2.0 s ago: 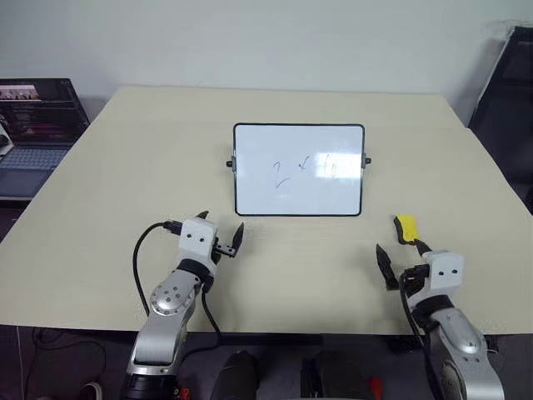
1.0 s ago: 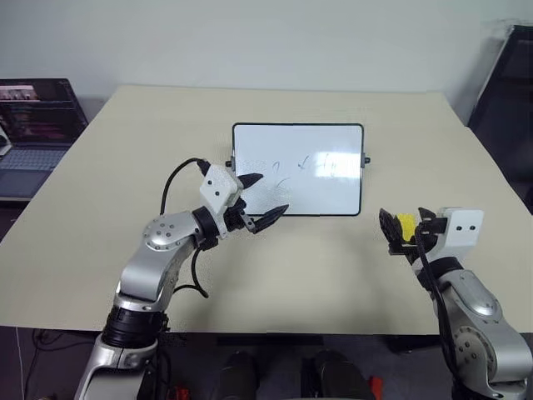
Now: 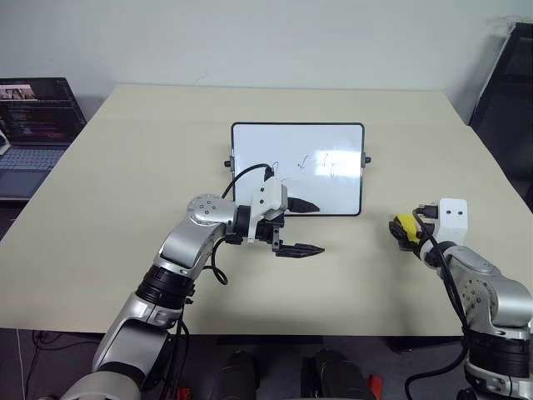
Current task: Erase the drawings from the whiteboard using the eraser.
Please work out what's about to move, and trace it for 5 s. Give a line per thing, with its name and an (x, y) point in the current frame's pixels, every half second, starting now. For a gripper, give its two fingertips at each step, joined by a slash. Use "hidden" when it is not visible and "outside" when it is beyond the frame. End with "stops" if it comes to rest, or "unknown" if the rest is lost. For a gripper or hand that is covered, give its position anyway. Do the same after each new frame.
yellow and black eraser: (406, 229) (407, 228) (409, 228) (414, 226) (421, 226) (422, 226) (424, 222) (409, 208) (348, 169) (332, 162) (331, 172)
left gripper: (320, 209)/(325, 249) (319, 208)/(324, 249) (314, 212)/(323, 250) (313, 212)/(322, 249) (312, 211)/(321, 248) (315, 208)/(323, 246) (313, 206)/(321, 245) (295, 201)/(308, 235) (278, 185)/(297, 216) (279, 185)/(297, 216) (283, 187)/(300, 219)
right gripper: (390, 223)/(422, 217) (396, 220)/(417, 217) (397, 220)/(417, 217) (401, 215)/(425, 215) (406, 208)/(438, 213) (407, 216)/(435, 219) (412, 217)/(431, 218) (396, 201)/(416, 201) (337, 172)/(355, 163) (325, 167)/(338, 156) (324, 176)/(337, 165)

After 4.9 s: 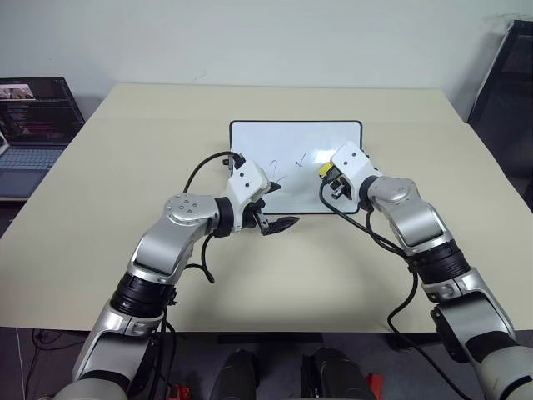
yellow and black eraser: (330, 173) (336, 166) (337, 168) (334, 172) (334, 175) (344, 199) (331, 187) (308, 165) (307, 158) (308, 156) (308, 162)
left gripper: (282, 187)/(300, 218) (285, 189)/(302, 221) (286, 193)/(303, 225) (281, 195)/(299, 225) (244, 189)/(269, 212) (220, 183)/(250, 199) (222, 177)/(253, 194) (229, 173)/(259, 192) (234, 172)/(264, 193) (236, 175)/(266, 196) (230, 179)/(260, 198)
right gripper: (323, 177)/(336, 167) (329, 171)/(341, 160) (331, 173)/(343, 162) (327, 177)/(340, 166) (324, 178)/(340, 168) (333, 202)/(350, 192) (322, 191)/(336, 179) (302, 171)/(313, 158) (302, 164)/(312, 151) (303, 162)/(312, 149) (302, 168)/(312, 155)

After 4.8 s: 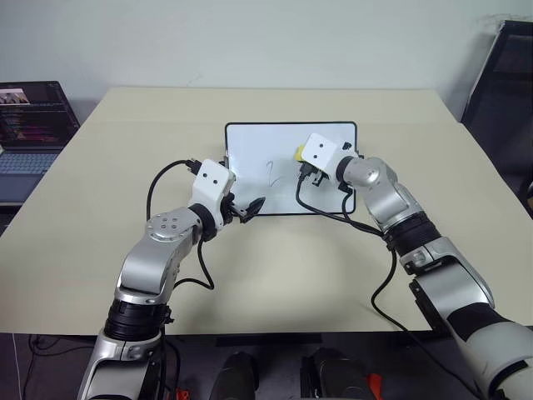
yellow and black eraser: (306, 156) (311, 172) (319, 188) (331, 198) (304, 171) (278, 168) (279, 166) (283, 169) (288, 171) (294, 173) (285, 179)
left gripper: (236, 177)/(266, 198) (221, 182)/(253, 199) (211, 188)/(243, 201) (215, 190)/(247, 204) (215, 183)/(248, 198) (219, 184)/(250, 199) (221, 186)/(251, 201) stops
right gripper: (301, 162)/(311, 149) (302, 177)/(315, 164) (307, 192)/(322, 180) (320, 201)/(335, 188) (297, 176)/(309, 162) (274, 175)/(283, 161) (275, 173)/(284, 159) (279, 177)/(288, 162) (284, 179)/(291, 164) (291, 181)/(295, 166) (282, 187)/(285, 172)

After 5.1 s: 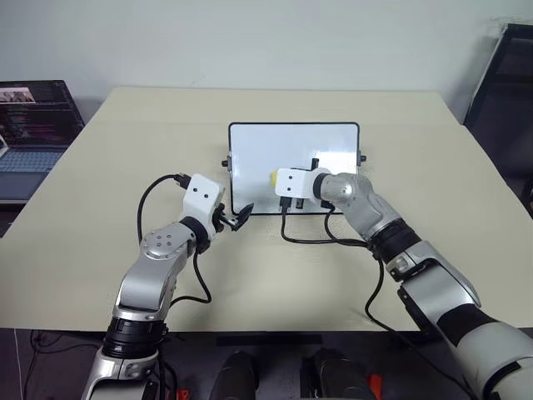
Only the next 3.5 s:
yellow and black eraser: (283, 179) (300, 174) (337, 187) (379, 210) (401, 218) (398, 223) stops
left gripper: (224, 188)/(254, 202) (225, 183)/(255, 199) (250, 178)/(277, 200) (308, 186)/(323, 220) (334, 200)/(339, 240) (341, 206)/(345, 246) (252, 209)/(275, 229) (162, 212)/(205, 212)
right gripper: (281, 187)/(283, 172) (297, 181)/(301, 166) (331, 193)/(342, 180) (369, 210)/(386, 203) (389, 212)/(409, 210) (382, 217)/(416, 212) (382, 224)/(418, 221) (381, 231)/(421, 230)

